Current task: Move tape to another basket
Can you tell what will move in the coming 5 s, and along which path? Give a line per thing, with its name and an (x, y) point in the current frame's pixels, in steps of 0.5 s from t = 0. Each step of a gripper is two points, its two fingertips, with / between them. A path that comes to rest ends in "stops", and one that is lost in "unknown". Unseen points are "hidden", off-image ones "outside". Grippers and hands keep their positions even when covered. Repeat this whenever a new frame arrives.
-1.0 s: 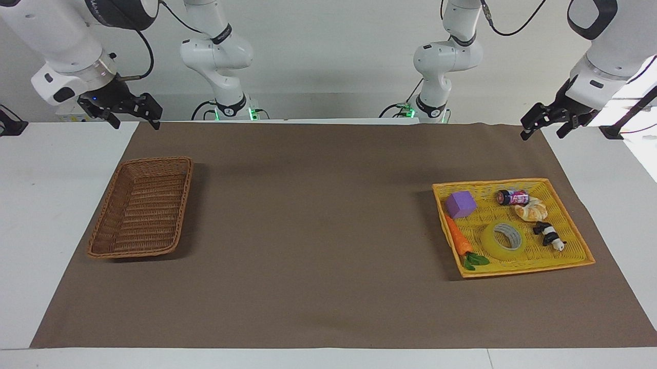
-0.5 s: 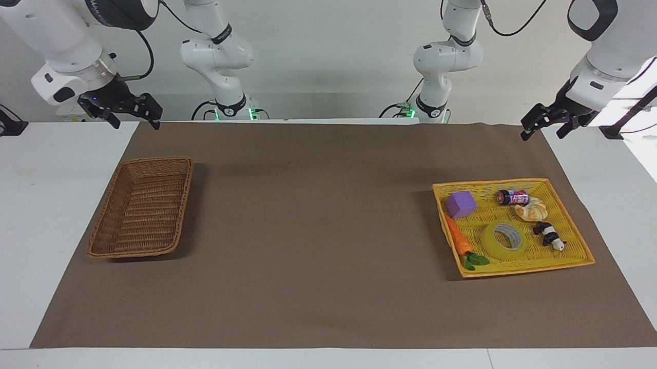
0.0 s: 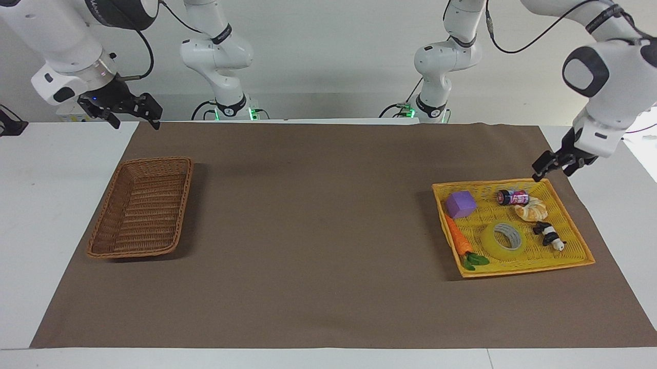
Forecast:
yellow tape roll: (503, 240) (503, 240) (503, 240) (505, 237) (486, 226) (402, 202) (365, 191) stops
robot's left gripper: (538, 179)/(567, 173) (518, 230)/(544, 225) (511, 236)/(530, 232) (510, 237)/(517, 235) (508, 228)/(514, 226) (396, 199)/(403, 197) (377, 193)/(383, 191) stops
robot's right gripper: (119, 126)/(156, 126) (119, 126)/(156, 126) (119, 126)/(156, 126) (119, 126)/(156, 126) (119, 126)/(156, 126) (119, 126)/(156, 126) (127, 128)/(163, 127) (208, 167)/(232, 154) (302, 194)/(317, 185) (330, 195)/(339, 189) (340, 192)/(350, 186)

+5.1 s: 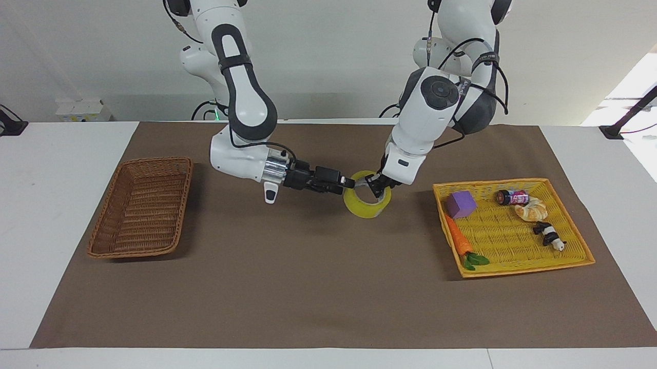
yellow tape roll: (368, 195) (368, 195) (367, 195) (359, 198) (309, 206) (206, 200) (147, 191) (146, 196) (148, 198) (141, 205) (138, 208)
robot's left gripper: (377, 196)/(383, 194) (377, 196)/(383, 194) (377, 196)/(383, 194) (373, 196)/(388, 191) (436, 185)/(461, 174) (544, 182)/(569, 176) (559, 178)/(587, 173) (545, 181)/(575, 178) (528, 167)/(562, 166) (521, 157)/(557, 156) (511, 159)/(546, 158)
robot's right gripper: (342, 191)/(353, 185) (346, 190)/(356, 185) (349, 189)/(356, 185) (349, 189)/(356, 185) (295, 196)/(301, 191) (191, 191)/(195, 186) (134, 178)/(139, 172) (139, 187)/(144, 181) (134, 189)/(142, 178) (118, 176)/(141, 161) (107, 132)/(144, 125)

